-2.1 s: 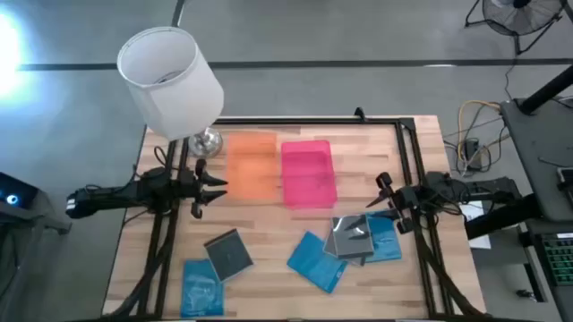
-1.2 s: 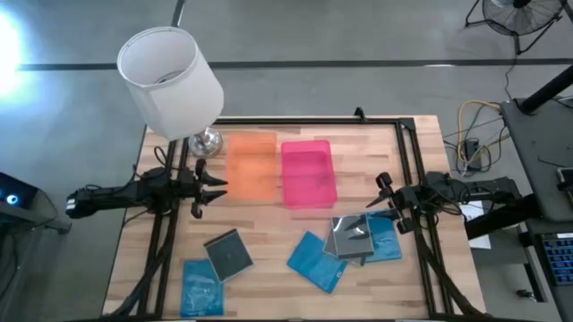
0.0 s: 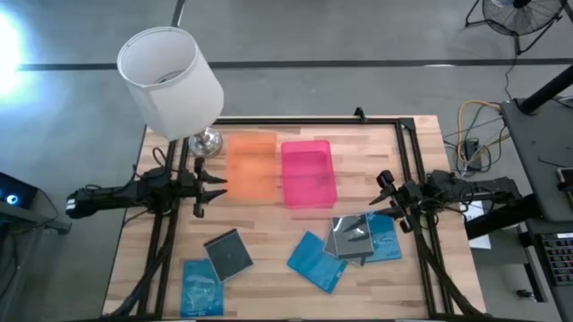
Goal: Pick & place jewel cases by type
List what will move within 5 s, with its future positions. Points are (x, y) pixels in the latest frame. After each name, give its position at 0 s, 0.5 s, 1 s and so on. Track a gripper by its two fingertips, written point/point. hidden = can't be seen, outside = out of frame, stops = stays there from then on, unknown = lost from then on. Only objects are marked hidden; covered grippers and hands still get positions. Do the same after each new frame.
black jewel case: (352, 236) (352, 236) (352, 236) (352, 236) (352, 236) (352, 236) (352, 236) (350, 237) (342, 239) stops
robot's left gripper: (228, 181)/(228, 189) (222, 161)/(225, 168) (214, 154)/(211, 155) (211, 151)/(207, 150) (267, 182)/(268, 183) (303, 217)/(306, 219) (304, 226)/(308, 228) (304, 226)/(307, 229) (303, 227)/(307, 229) (311, 232)/(314, 235) (322, 250)/(325, 254)
robot's right gripper: (374, 210)/(371, 203) (371, 167)/(370, 165) (377, 150)/(375, 153) (373, 158)/(370, 160) (380, 205)/(383, 204) (375, 230)/(379, 228) (363, 228)/(367, 228) (363, 232)/(366, 230) (354, 237)/(357, 236) (363, 238)/(365, 236) (359, 234)/(363, 232)

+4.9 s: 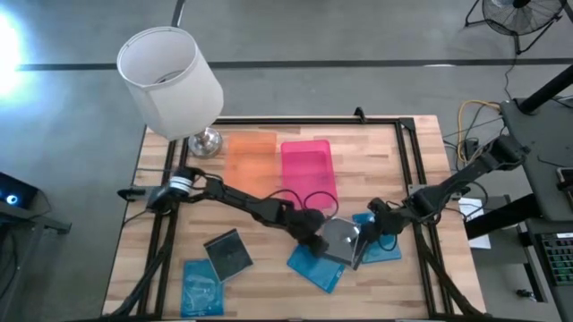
black jewel case: (338, 240) (337, 239) (331, 238) (322, 237) (318, 236) (318, 236) (318, 236) (317, 237) (317, 237) (318, 238) (318, 242)
black jewel case: (345, 244) (345, 244) (350, 234) (358, 218) (344, 188) (318, 181) (307, 180) (306, 183) stops
blue plastic case: (378, 236) (373, 236) (376, 227) (384, 214) (383, 207) (383, 207) (383, 207) (383, 207) (383, 207) (376, 207) (374, 205)
robot's left gripper: (322, 248)/(325, 251) (322, 251)/(325, 256) (323, 247)/(326, 251) (298, 237)/(302, 242) (285, 215)/(290, 219) (257, 203)/(261, 205) (250, 203)/(253, 205) (275, 218)/(277, 220) (293, 241)/(296, 244) (303, 247)/(307, 250) (301, 249)/(305, 253)
robot's right gripper: (360, 235)/(364, 233) (354, 232)/(357, 229) (361, 248)/(362, 245) (375, 239)/(375, 239) (351, 187)/(351, 187) (319, 174)/(320, 174) (320, 191)/(330, 186) (352, 235)/(360, 228) (340, 241)/(348, 237) (332, 242)/(339, 240) (329, 247)/(337, 243)

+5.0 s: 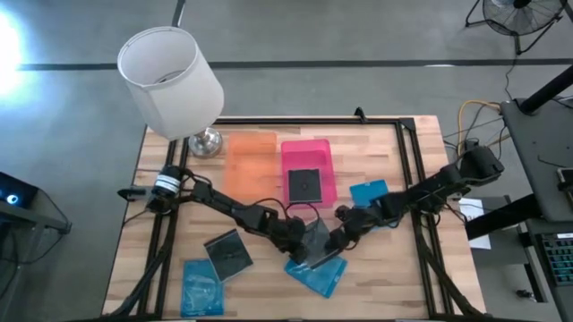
black jewel case: (318, 242) (317, 241) (317, 239) (317, 231) (320, 194) (315, 178) (305, 176) stops
blue plastic case: (374, 205) (374, 205) (371, 195) (368, 188) stops
robot's left gripper: (301, 249)/(305, 253) (301, 250)/(305, 254) (302, 251)/(306, 254) (301, 254)/(304, 258) (282, 218)/(286, 223) (232, 222)/(237, 226) (215, 243)/(220, 246) (202, 253)/(207, 257) (207, 253)/(212, 254) (202, 245)/(207, 246) (210, 252)/(214, 252)
robot's right gripper: (329, 247)/(337, 243) (335, 251)/(344, 249) (326, 241)/(332, 238) (329, 244)/(330, 244) (334, 190)/(334, 190) (306, 187)/(311, 188) (327, 232)/(333, 225) (277, 241)/(284, 235) (260, 250)/(268, 244) (254, 254)/(261, 249) (256, 264)/(263, 259)

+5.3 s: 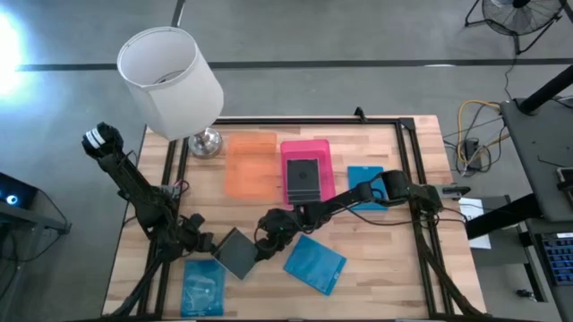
black jewel case: (237, 253) (243, 254) (243, 254) (244, 250) (247, 245) (249, 244) (249, 244) (249, 244) (251, 251) (252, 255) (252, 256)
robot's left gripper: (214, 252)/(217, 252) (214, 248)/(217, 248) (220, 249)/(223, 249) (219, 250)/(222, 250) (222, 245)/(225, 245) (222, 243)/(225, 244) (225, 249)/(228, 251) (225, 223)/(229, 224) (236, 234)/(240, 235) (241, 239)/(245, 241) (241, 239)/(244, 241)
robot's right gripper: (256, 264)/(262, 259) (257, 263)/(263, 260) (257, 263)/(264, 259) (265, 252)/(271, 245) (262, 255)/(266, 247) (271, 249)/(278, 241) (267, 249)/(274, 242) (280, 262)/(286, 255) (270, 261)/(277, 255) (274, 256)/(281, 250) (267, 277)/(273, 270)

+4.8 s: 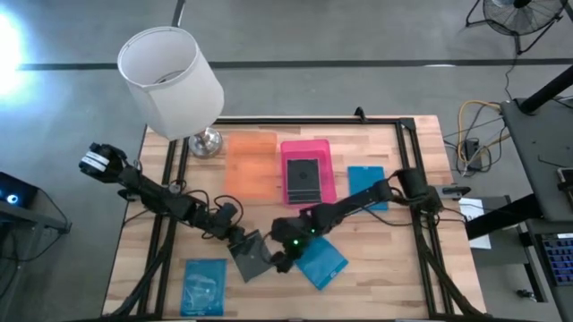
black jewel case: (252, 256) (252, 257) (255, 262) (256, 272) (257, 283) (258, 282) (259, 279) (260, 277) (261, 272) (256, 264) (251, 256)
robot's left gripper: (240, 239)/(244, 241) (241, 239)/(245, 241) (242, 247)/(245, 249) (238, 265)/(241, 267) (240, 273)/(243, 275) (250, 275)/(251, 276) (259, 272)/(260, 274) (260, 275)/(258, 279) (259, 270)/(255, 277) (262, 261)/(258, 268) (252, 251)/(248, 258)
robot's right gripper: (276, 270)/(282, 263) (262, 283)/(269, 276) (263, 288)/(270, 282) (268, 288)/(275, 281) (269, 288)/(275, 280) (268, 287)/(273, 279) (263, 277)/(268, 268) (263, 279)/(268, 269) stops

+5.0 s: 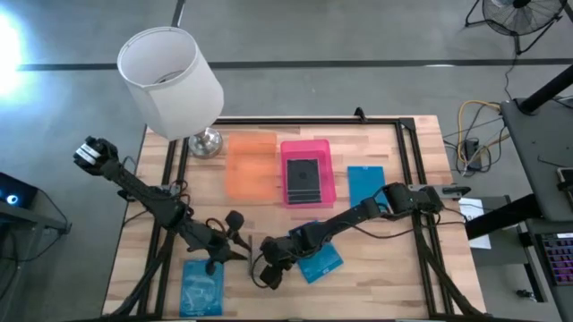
black jewel case: (251, 256) (255, 254) (251, 250) (244, 247) (237, 248) stops
robot's left gripper: (252, 251)/(248, 258) (257, 246)/(254, 253) (255, 243)/(252, 250) (249, 239)/(246, 246) (226, 225)/(226, 233) (210, 233)/(214, 236) (212, 249)/(216, 249) (212, 243)/(215, 243) (214, 245)/(218, 244) (218, 246)/(222, 245) (228, 250)/(231, 248)
robot's right gripper: (266, 280)/(271, 272) (259, 281)/(265, 273) (257, 282)/(263, 273) (252, 282)/(257, 274) (253, 276)/(258, 267) (252, 273)/(258, 265) (256, 277)/(263, 270) (255, 271)/(263, 266) (255, 264)/(263, 260) (249, 259)/(257, 256) (249, 258)/(257, 255)

